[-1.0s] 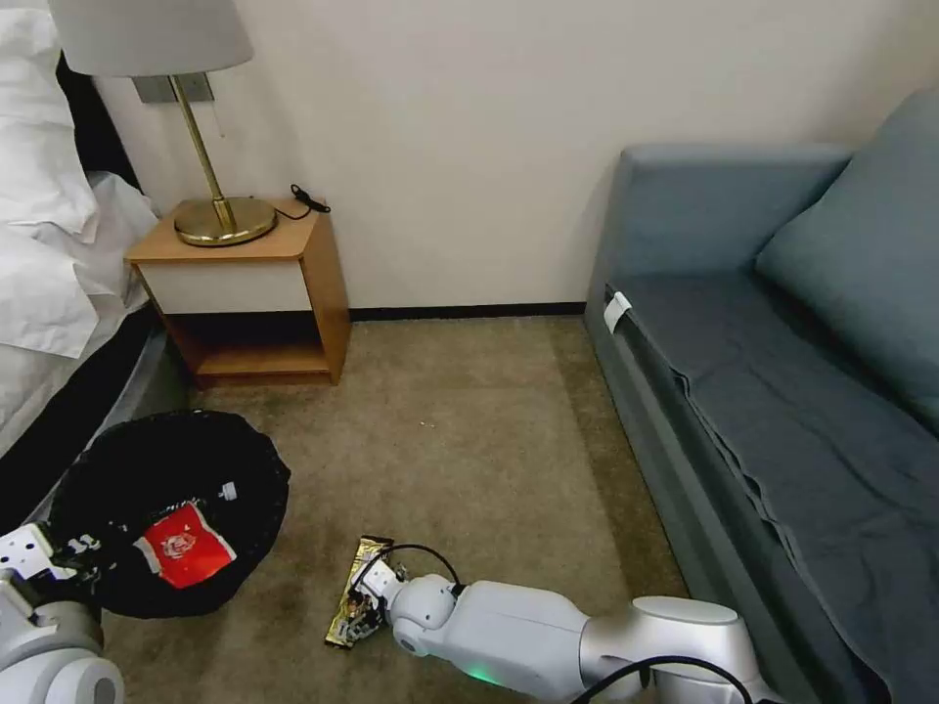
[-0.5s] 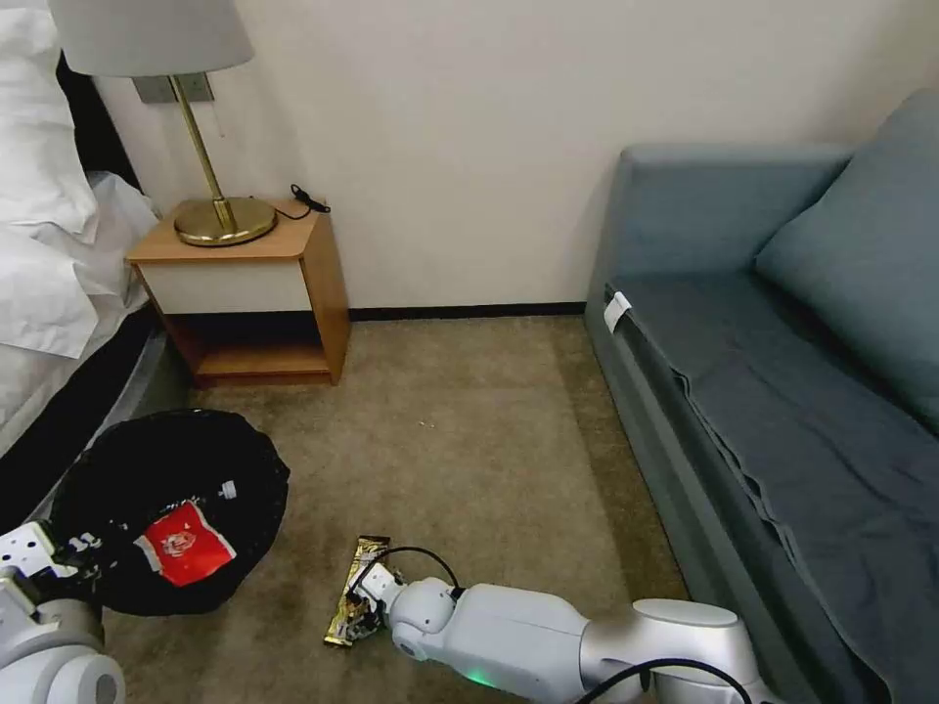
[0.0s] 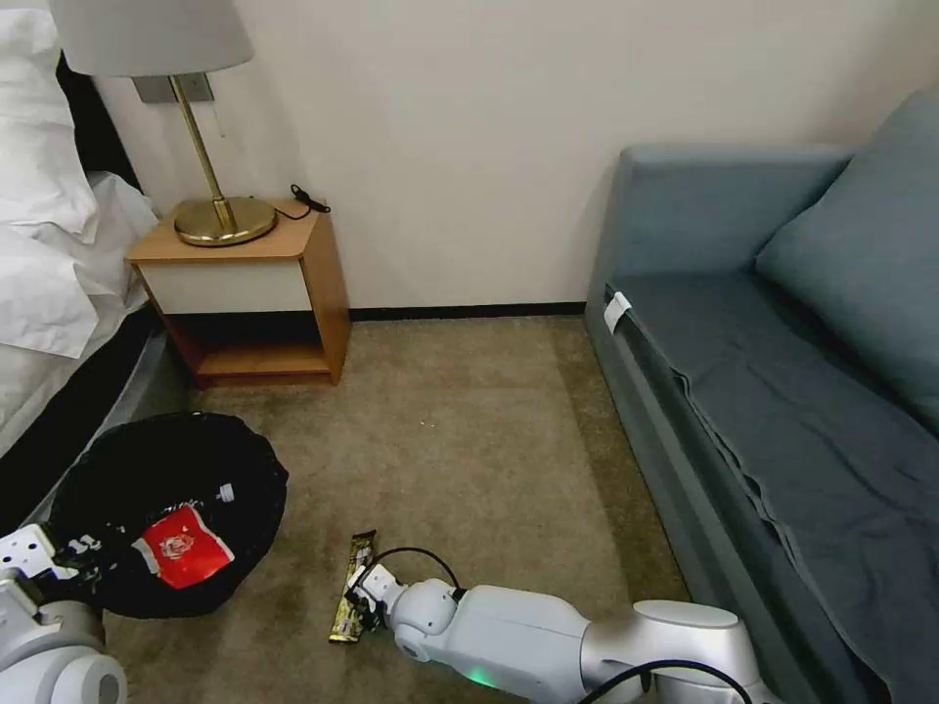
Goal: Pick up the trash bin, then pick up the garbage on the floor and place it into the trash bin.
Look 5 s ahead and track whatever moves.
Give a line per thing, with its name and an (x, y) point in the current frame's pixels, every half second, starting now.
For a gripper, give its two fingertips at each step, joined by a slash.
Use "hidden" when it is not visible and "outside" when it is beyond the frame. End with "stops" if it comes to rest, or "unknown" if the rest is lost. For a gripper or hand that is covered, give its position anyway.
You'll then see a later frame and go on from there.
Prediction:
trash bin with black liner: (166, 515) (165, 513) (164, 512) (169, 510) (177, 509) (194, 521) (219, 543) (244, 565) stops
gold snack wrapper: (354, 587) (359, 574) (370, 478) (308, 363) (201, 437) (195, 504) (230, 534) (264, 565) stops
red packet: (183, 547) (181, 545) (182, 543) (187, 542) (191, 543) (206, 553) (231, 571) (257, 588) stops
robot's left gripper: (72, 533)/(74, 531) (71, 531)/(73, 530) (67, 528)/(70, 527) (78, 527)/(80, 526) (89, 526)/(91, 524) (94, 524)/(96, 523) (150, 553)/(151, 552) (172, 593)/(174, 592) (156, 585)/(177, 567) (101, 562)/(175, 527) (100, 484)/(191, 469)
robot's right gripper: (370, 591)/(359, 606) (369, 582)/(369, 582) (398, 468)/(398, 468) (326, 342)/(326, 342) (202, 494)/(202, 494) (234, 471)/(204, 494) (277, 388)/(209, 436) (305, 385)/(236, 430) (319, 388)/(251, 430) (345, 382)/(278, 418) (539, 282)/(470, 300)

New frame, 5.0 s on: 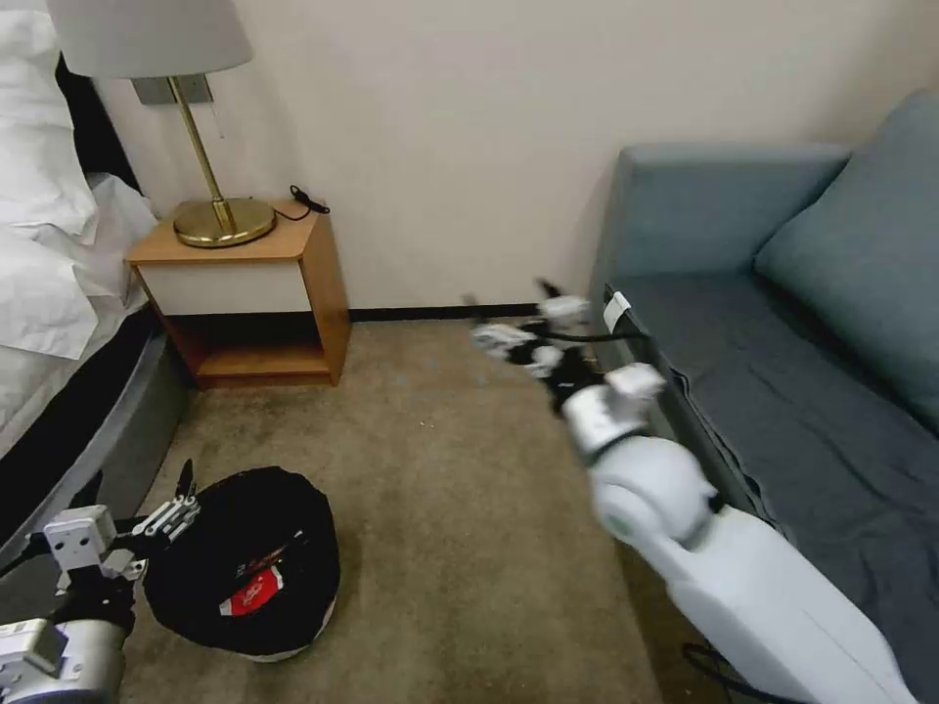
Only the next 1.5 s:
robot's left gripper: (100, 484)/(191, 469) (132, 460)/(221, 454) (158, 442)/(244, 437) (171, 436)/(256, 432)
robot's right gripper: (539, 282)/(470, 300) (720, 346)/(631, 341) (728, 382)/(638, 372) (718, 395)/(630, 385)

